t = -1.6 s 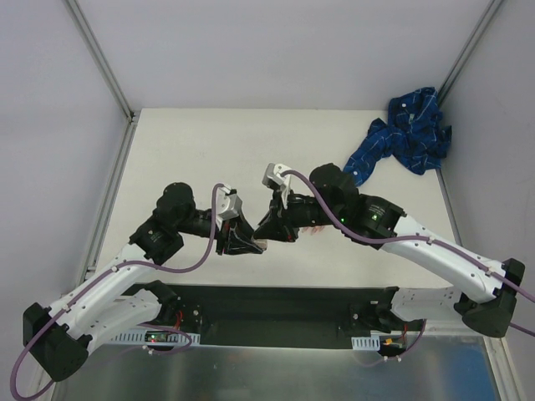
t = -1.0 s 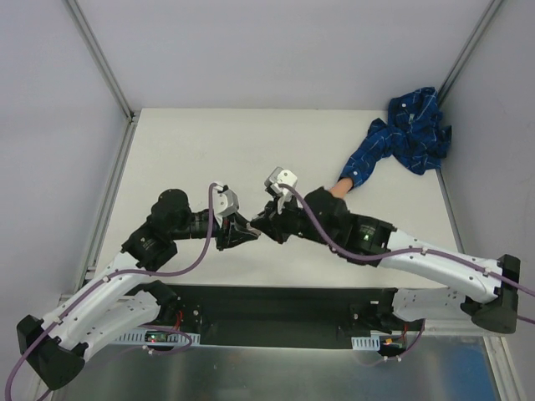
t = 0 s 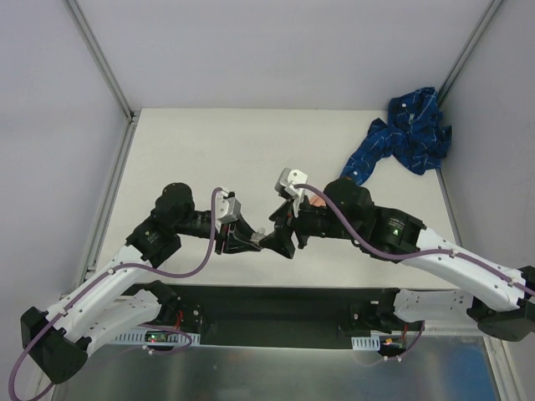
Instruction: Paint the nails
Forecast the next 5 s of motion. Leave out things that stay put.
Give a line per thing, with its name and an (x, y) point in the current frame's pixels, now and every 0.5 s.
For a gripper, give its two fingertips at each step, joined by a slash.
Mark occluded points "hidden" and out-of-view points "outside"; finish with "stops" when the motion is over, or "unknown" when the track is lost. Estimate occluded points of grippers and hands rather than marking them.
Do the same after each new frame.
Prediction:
small nail polish bottle: (257, 236) (257, 240) (255, 240) (244, 226) (255, 224) (259, 238) (258, 237) (256, 229) (258, 233) (260, 236) (261, 237)
robot's left gripper: (263, 240)/(262, 245) (263, 246)/(262, 251) (260, 238)/(260, 243) (250, 224)/(252, 229) (258, 225)/(259, 230) (263, 242)/(263, 247) (263, 244)/(263, 249) (257, 225)/(258, 230) (255, 221)/(257, 225) (264, 236)/(264, 240) (264, 239)/(264, 243)
robot's right gripper: (259, 242)/(268, 220) (254, 243)/(255, 236) (252, 236)/(253, 232) (248, 218)/(252, 217) (256, 225)/(279, 210) (258, 240)/(264, 225) (255, 237)/(257, 233) (255, 220)/(257, 217) (256, 216)/(271, 211) (263, 233)/(274, 217) (260, 235)/(261, 232)

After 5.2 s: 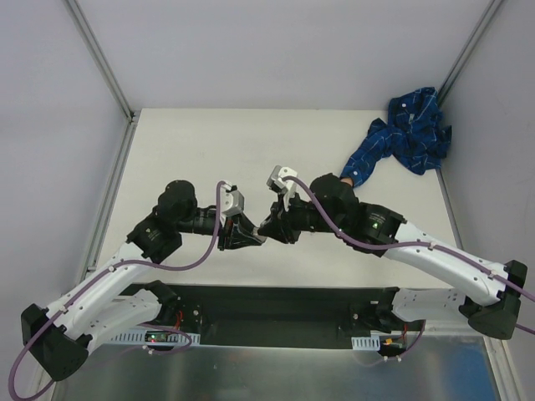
small nail polish bottle: (260, 235) (250, 221) (261, 231) (261, 235) (251, 221) (247, 217) (256, 232) (260, 237) hidden (254, 217) (260, 230)
robot's left gripper: (263, 234)/(263, 238) (256, 221)/(257, 226) (264, 232)/(264, 237) (265, 238)/(265, 242) (253, 219)/(255, 223) (254, 215)/(256, 220) (266, 239)/(265, 244) (264, 235)/(264, 240) (247, 217)/(249, 221) (256, 217)/(258, 222) (265, 235)/(265, 240)
robot's right gripper: (258, 231)/(259, 228) (252, 217)/(258, 215) (260, 220)/(271, 210) (259, 229)/(260, 226) (252, 211)/(255, 209) (250, 211)/(266, 206) (258, 235)/(263, 224) (256, 229)/(257, 227) (244, 209)/(246, 208) (251, 221)/(273, 207) (255, 231)/(261, 221)

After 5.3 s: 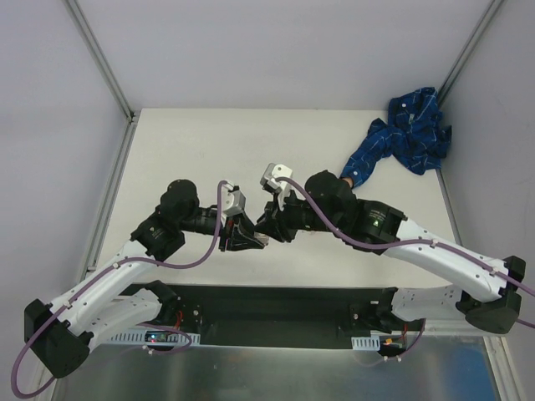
small nail polish bottle: (262, 238) (253, 228) (255, 228) (258, 231) (256, 229) (252, 220) (253, 218) (259, 232) (259, 237) hidden (257, 226)
robot's left gripper: (265, 237)/(265, 242) (256, 225)/(257, 229) (253, 217)/(255, 221) (263, 232)/(263, 237) (263, 236)/(263, 240) (253, 216)/(254, 221) (260, 225)/(261, 230) (264, 235)/(263, 240) (258, 223)/(259, 228) (252, 211)/(254, 215) (263, 232)/(263, 237)
robot's right gripper: (254, 228)/(256, 224) (250, 218)/(253, 216) (247, 212)/(264, 207) (253, 226)/(266, 209) (249, 229)/(251, 225) (246, 205)/(251, 204) (259, 219)/(279, 201) (250, 237)/(255, 227) (251, 216)/(253, 215) (249, 210)/(267, 202) (255, 227)/(265, 214)

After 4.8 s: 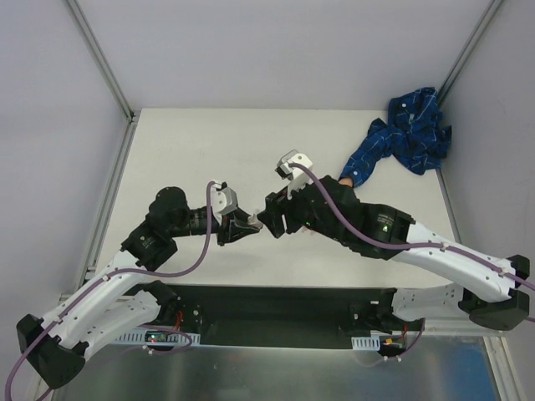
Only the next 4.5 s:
small nail polish bottle: (255, 220) (259, 234) (260, 237) hidden (254, 214) (282, 201) hidden hidden hidden (259, 225)
robot's left gripper: (258, 221)/(259, 226) (263, 235)/(263, 240) (263, 233)/(263, 238) (252, 215)/(254, 219) (249, 204)/(258, 224) (228, 185)/(249, 212) (190, 174)/(221, 187) (185, 173)/(217, 185) (186, 174)/(218, 185) (193, 175)/(224, 187)
robot's right gripper: (257, 215)/(274, 202) (252, 231)/(257, 222) (255, 228)/(255, 227) (247, 208)/(250, 207) (255, 205)/(258, 204) (284, 195)/(288, 194) (262, 212)/(265, 211) (258, 218)/(261, 217) (255, 220)/(264, 215) (289, 199)/(308, 194)

